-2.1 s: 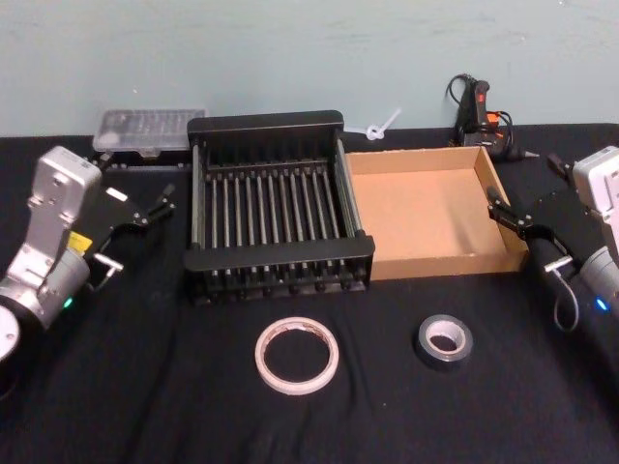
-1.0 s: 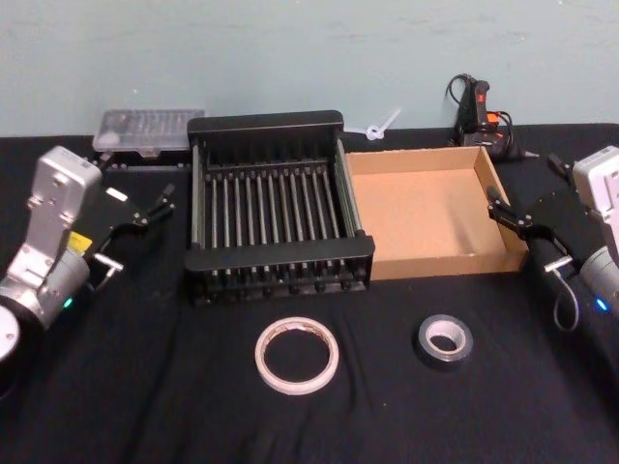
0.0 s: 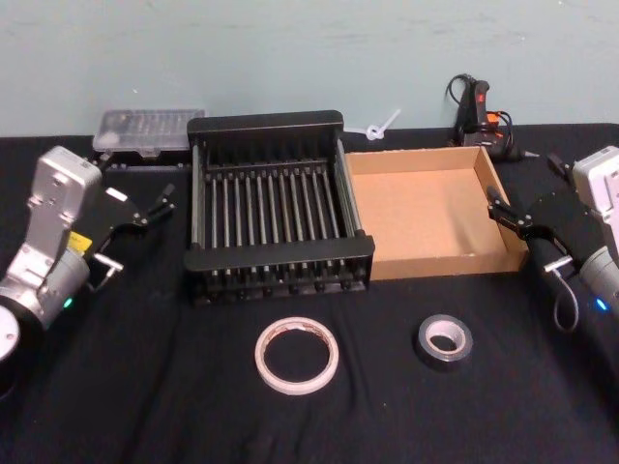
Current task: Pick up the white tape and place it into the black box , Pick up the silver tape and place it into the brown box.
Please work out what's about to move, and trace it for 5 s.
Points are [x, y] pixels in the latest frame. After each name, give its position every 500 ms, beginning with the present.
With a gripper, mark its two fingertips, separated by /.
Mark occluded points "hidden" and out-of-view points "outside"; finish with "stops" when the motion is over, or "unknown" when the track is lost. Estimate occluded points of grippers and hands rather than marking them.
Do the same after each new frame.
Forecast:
robot's right gripper: [491, 187]/[548, 159] [491, 186]/[548, 159] [486, 190]/[542, 163] [459, 221]/[512, 194] [449, 275]/[499, 245] [449, 314]/[496, 283] [445, 324]/[491, 294] [438, 331]/[482, 300] [439, 330]/[483, 300] [444, 325]/[477, 303] [456, 318]/[468, 310]

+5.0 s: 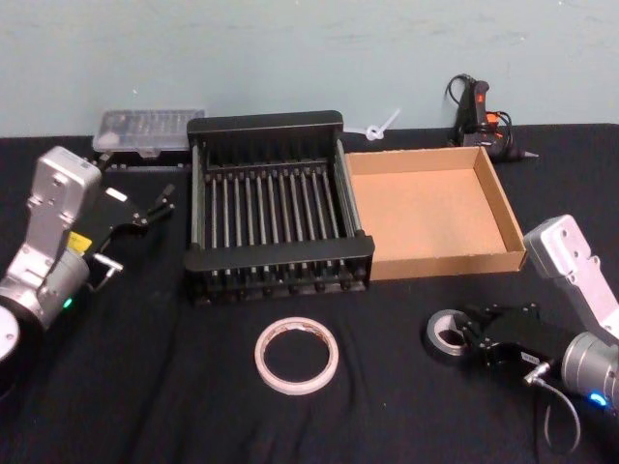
silver tape roll: [452, 336] [452, 329] [451, 293] [450, 234] [445, 193] [430, 182] [419, 199] [417, 212] stops
robot's right gripper: [457, 318]/[467, 311] [460, 315]/[467, 310] [460, 277]/[467, 273] [465, 211]/[472, 207] [460, 168]/[468, 165] [442, 164]/[449, 161] [436, 177]/[443, 174] [430, 178]/[447, 171] [419, 183]/[458, 166] [416, 184]/[462, 164] [417, 184]/[464, 163]

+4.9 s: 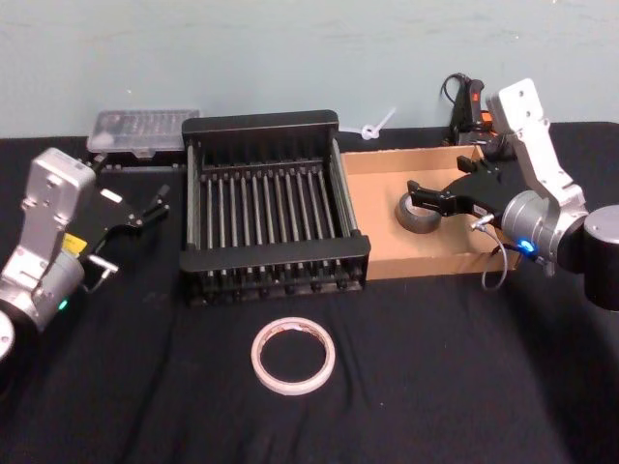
robot's right gripper: [416, 184]/[463, 164] [421, 191]/[468, 168] [427, 227]/[472, 195] [399, 287]/[438, 247] [351, 318]/[386, 272] [320, 321]/[353, 273] [305, 330]/[336, 283] [298, 341]/[328, 293] stops

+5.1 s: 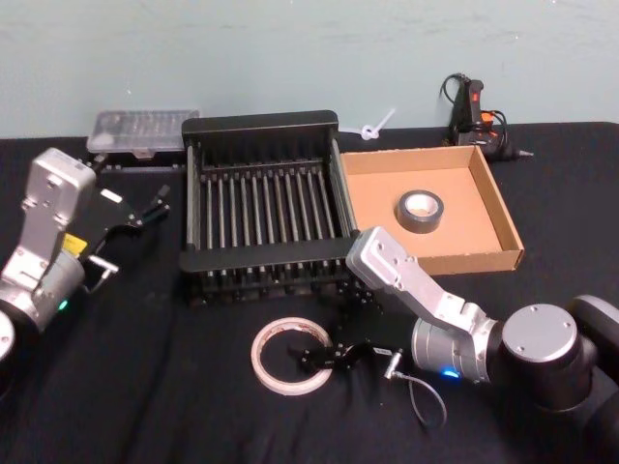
white tape roll: [296, 356] [296, 356] [298, 352] [299, 347] [302, 338] [311, 293] [321, 214] [313, 180] [298, 177] [289, 178] [288, 187]
robot's right gripper: [296, 345]/[326, 297] [301, 335]/[320, 305] [310, 325]/[315, 316] [312, 322]/[315, 318] [314, 304]/[317, 299] [323, 264]/[326, 259] [336, 175]/[340, 170] [334, 144]/[338, 140] [315, 142]/[319, 138] [305, 154]/[309, 151] [305, 165]/[308, 162]

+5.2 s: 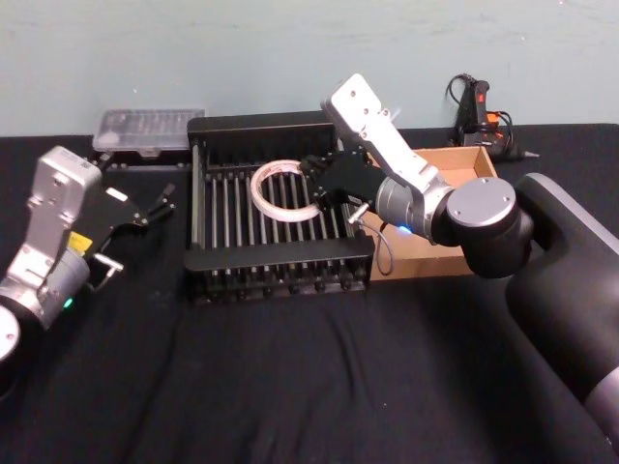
white tape roll: [287, 190] [296, 201] [305, 211] stops
robot's right gripper: [305, 165]/[308, 161] [296, 170]/[312, 154] [286, 178]/[321, 146] [284, 181]/[324, 144] [299, 164]/[341, 128] [367, 141]/[418, 109] [432, 151]/[488, 123] [444, 174]/[498, 145] stops

